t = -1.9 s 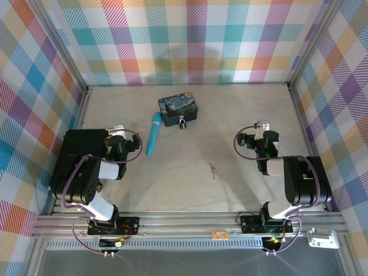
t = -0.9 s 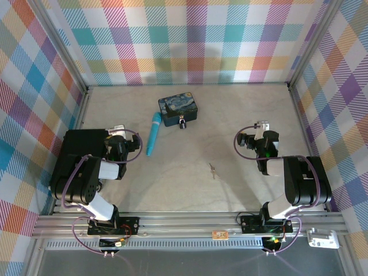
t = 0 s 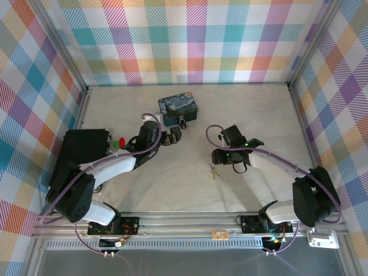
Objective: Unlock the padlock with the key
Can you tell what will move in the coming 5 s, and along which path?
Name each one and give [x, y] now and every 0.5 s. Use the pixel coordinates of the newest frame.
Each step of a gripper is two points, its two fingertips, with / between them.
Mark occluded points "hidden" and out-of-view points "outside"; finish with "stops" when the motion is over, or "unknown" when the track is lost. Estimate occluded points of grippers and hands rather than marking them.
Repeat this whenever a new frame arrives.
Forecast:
small keys on a ring: [213, 171] [213, 171] [213, 171] [213, 167] [210, 159] [205, 158] [201, 156] [197, 153] [197, 149] [197, 145] [199, 136]
robot's left gripper: [159, 131]/[177, 129] [164, 140]/[182, 135] [161, 137]/[179, 132] [170, 144]/[183, 136] [183, 149]/[192, 137] [191, 154]/[198, 140] [197, 153]/[200, 137] [198, 150]/[200, 137] [197, 143]/[197, 143] [196, 136]/[196, 135] [203, 121]/[203, 121]
robot's right gripper: [215, 158]/[225, 158] [211, 172]/[218, 171] [215, 169]/[215, 169] [213, 162]/[213, 162] [208, 155]/[209, 155] [202, 152]/[202, 152] [197, 149]/[197, 149] [197, 151]/[197, 151] [198, 152]/[199, 152] [202, 144]/[206, 144] [203, 138]/[207, 137]

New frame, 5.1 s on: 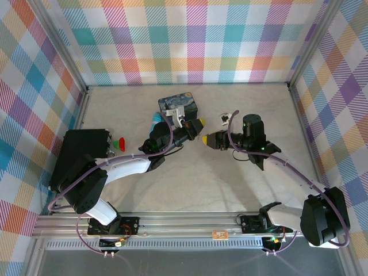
robot's left gripper: [204, 120]/[204, 120] [207, 119]/[207, 119] [205, 121]/[206, 121] [186, 119]/[193, 115] [187, 122]/[196, 123] [197, 126]/[202, 128] [200, 124]/[200, 124] [200, 123]/[200, 123] [201, 124]/[201, 124] [199, 123]/[199, 123] [191, 121]/[197, 120]
robot's right gripper: [203, 138]/[206, 137] [201, 133]/[203, 132] [201, 133]/[201, 133] [203, 135]/[203, 135] [202, 131]/[202, 131] [200, 134]/[200, 134] [201, 134]/[203, 132] [202, 133]/[205, 130] [199, 130]/[200, 128] stops

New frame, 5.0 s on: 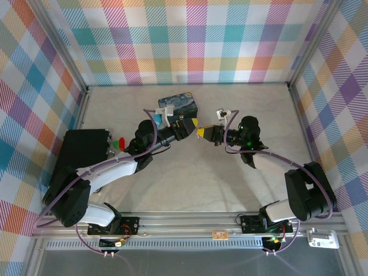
small keys on a ring: [197, 132] [206, 136] [210, 137] [210, 137] [210, 138] [210, 139] [212, 141] [210, 141] [208, 141] [206, 140] [205, 138]
small black padlock: [182, 122] [182, 122] hidden hidden hidden hidden hidden hidden [199, 127] stops
Starry Night tin box: [178, 109] [178, 109] [178, 109] [178, 109] [176, 108] [175, 108] [180, 108] [185, 110] [190, 112] stops
blue toy microphone: [154, 133] [154, 133] [154, 133] [153, 133] [150, 133] [144, 134] [136, 134] [130, 135] [126, 136] stops
robot's left gripper: [191, 121]/[196, 120] [174, 127]/[184, 125] [176, 127]/[186, 125] [176, 126]/[185, 125] [178, 124]/[182, 123] [184, 124]/[185, 123] [191, 124]/[192, 123] [199, 124]/[200, 123] [200, 129]/[201, 128] stops
robot's right gripper: [199, 130]/[199, 130] [208, 135]/[208, 135] [211, 137]/[211, 137] [210, 136]/[210, 136] [210, 137]/[210, 137] [212, 138]/[212, 138] [212, 142]/[212, 142] [209, 142]/[209, 142] [209, 139]/[209, 139] [207, 140]/[207, 140] [206, 136]/[206, 136]

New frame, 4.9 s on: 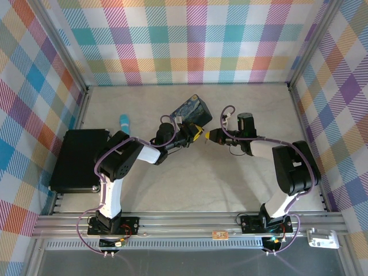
small keys on a ring: [205, 137] [206, 138] [207, 140] [207, 141] [207, 140] [206, 140] [206, 140] [205, 140] [204, 137] [203, 135] [199, 131]
robot's right gripper: [206, 136]/[206, 136] [207, 137]/[207, 137] [208, 140]/[208, 140] [208, 141]/[209, 141] [208, 139]/[208, 139] [208, 140]/[208, 140] [207, 140]/[207, 140] [207, 139]/[207, 139] [206, 135]/[206, 135] [205, 133]/[205, 133] [199, 128]/[199, 128]

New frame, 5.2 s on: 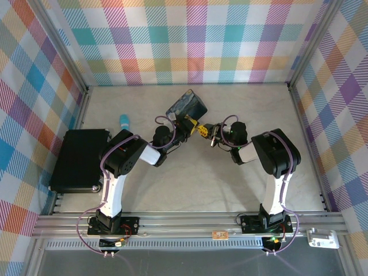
small keys on a ring: [198, 129] [197, 133] [199, 136] [200, 144] [198, 151] [195, 150] [193, 151] hidden hidden hidden hidden
small black padlock: [195, 124] [194, 127] [197, 131] [197, 134] hidden hidden [189, 141] hidden hidden hidden hidden
Starry Night tin box: [186, 108] [185, 111] [188, 115] [188, 121] [187, 125] stops
robot's left gripper: [197, 124]/[197, 123] [195, 128]/[196, 127] [197, 132]/[198, 131] [196, 137]/[197, 136] [192, 145]/[194, 144] [184, 147]/[194, 143] [161, 140]/[170, 132] [157, 137]/[165, 128] [155, 134]/[163, 126] [158, 124]/[166, 118] [158, 124]/[166, 117]
robot's right gripper: [198, 127]/[198, 127] [198, 131]/[198, 132] [200, 134]/[202, 140] [206, 134]/[211, 138] [212, 140]/[219, 143] [213, 141]/[221, 143] [190, 149]/[200, 146] [190, 150]/[196, 147] [193, 149]/[194, 148] [191, 148]/[196, 144] [187, 148]/[197, 140]

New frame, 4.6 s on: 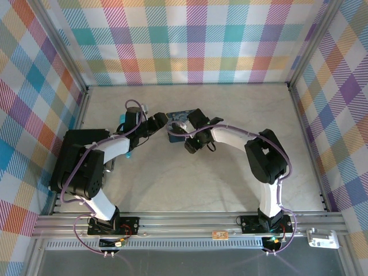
small keys on a ring: hidden hidden hidden [195, 150] [194, 149] [194, 147] [191, 147] [190, 148] stops
Starry Night tin box: [186, 126] [185, 125] [185, 124] [184, 124] [183, 122] [183, 121] stops
robot's left gripper: [158, 124]/[166, 118] [158, 124]/[166, 117] [159, 126]/[167, 119] [161, 126]/[168, 119] [164, 124]/[170, 118] [165, 124]/[172, 118] [155, 120]/[162, 113] [172, 136]/[176, 133] [178, 137]/[180, 134] [180, 134]/[180, 133] [180, 132]/[180, 132]
robot's right gripper: [190, 148]/[197, 141] [188, 149]/[197, 142] [190, 147]/[194, 144] [191, 144]/[191, 144] [190, 144]/[190, 144] [190, 143]/[190, 143] [187, 143]/[188, 143] [185, 142]/[185, 142] [185, 142]/[185, 142] [184, 142]/[184, 142] [184, 142]/[190, 140]

